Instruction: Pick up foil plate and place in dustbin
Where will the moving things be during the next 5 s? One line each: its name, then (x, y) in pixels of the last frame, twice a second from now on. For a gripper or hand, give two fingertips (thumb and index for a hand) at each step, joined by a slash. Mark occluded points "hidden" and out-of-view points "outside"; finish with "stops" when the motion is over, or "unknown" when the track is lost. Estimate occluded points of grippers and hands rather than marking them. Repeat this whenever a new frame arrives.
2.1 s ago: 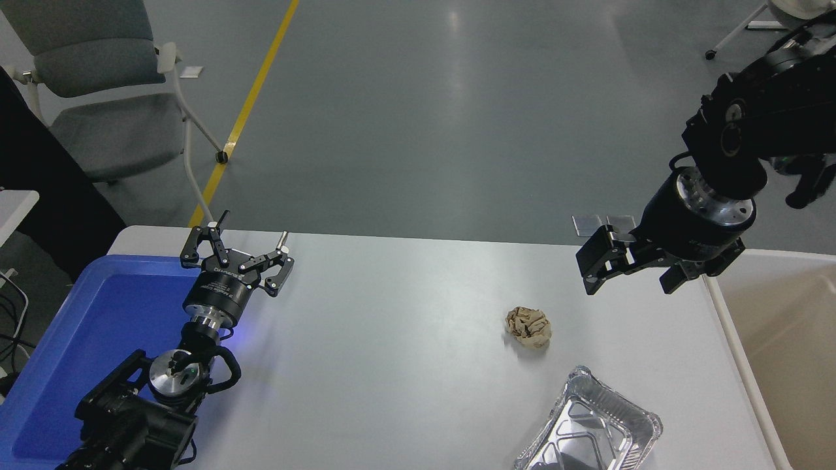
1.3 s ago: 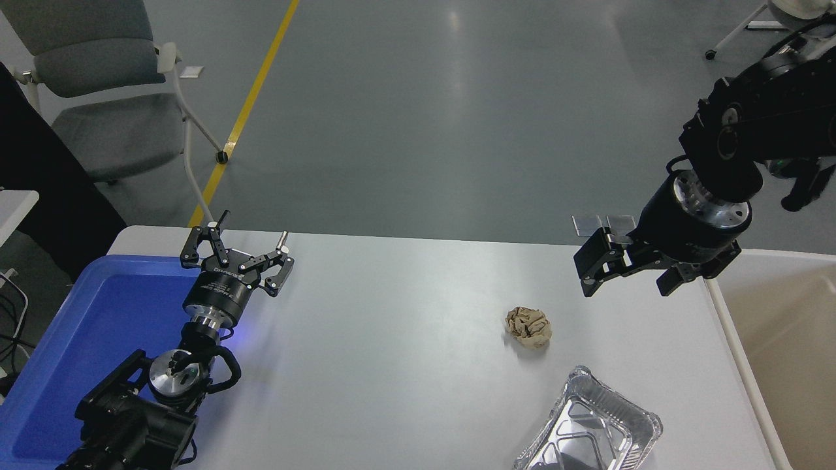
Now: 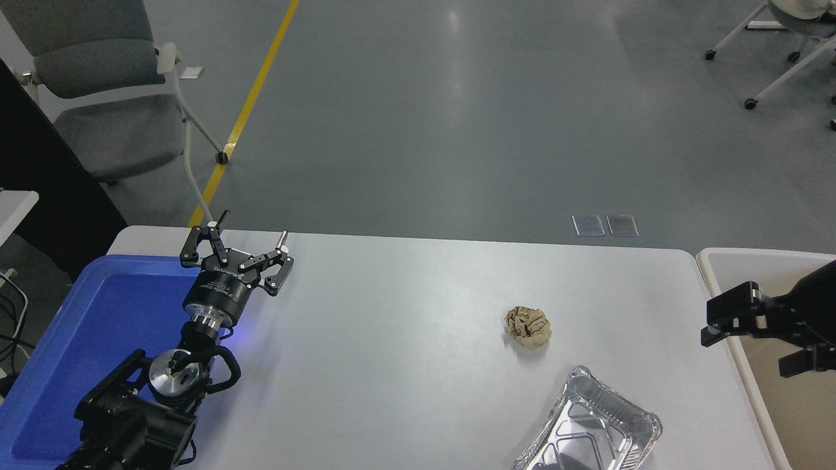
aluminium foil tray: (587, 436) (587, 436) (587, 436) (587, 436) (587, 436) (587, 436) (587, 436) (589, 445) (595, 434) (625, 374) (696, 276)
human hand on the right: outside outside outside outside outside outside outside (33, 172)/(74, 193) (55, 195)/(85, 212) (91, 176)/(101, 191) (116, 128)/(125, 141)
robot's right gripper: (712, 341)/(786, 370) (702, 385)/(775, 418) (639, 426)/(705, 452) (613, 453)/outside (599, 458)/outside (605, 462)/outside outside outside outside (665, 372)/(665, 372) (731, 298)/(731, 298)

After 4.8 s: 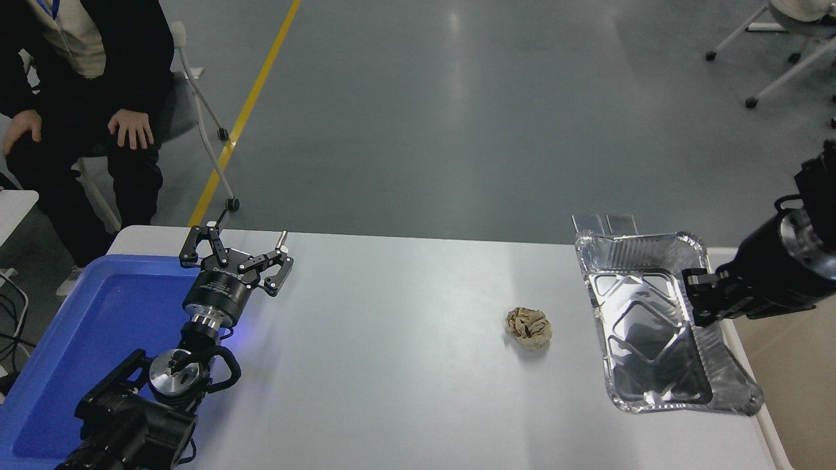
aluminium foil tray: (658, 324) (774, 179) hidden hidden (822, 279) (814, 307) (806, 343) (784, 400) (776, 422) stops
human hand on the left: (38, 140)/(5, 153) (58, 125)/(22, 141) (64, 127)/(25, 142) (46, 143)/(10, 156) outside outside outside outside outside outside outside
human hand on the right: (111, 133)/(120, 146) (125, 116)/(136, 130) (126, 114)/(137, 127) (107, 129)/(117, 143) (76, 167)/(86, 184) (48, 202)/(58, 223) (43, 203)/(40, 231) stops
robot's right gripper: (703, 319)/(703, 319) outside outside outside outside outside outside outside outside (759, 146)/(779, 194) (692, 151)/(740, 180)

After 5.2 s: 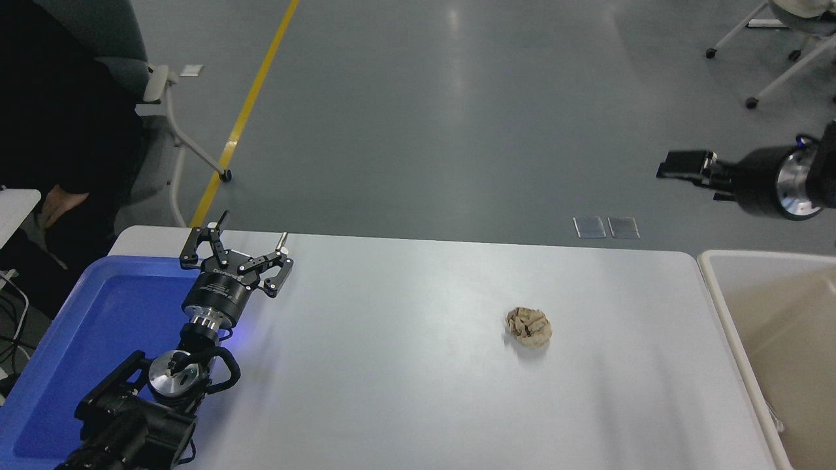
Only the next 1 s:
robot's right gripper: (661, 171)/(714, 191) (593, 216)/(655, 215) (570, 278)/(636, 279)

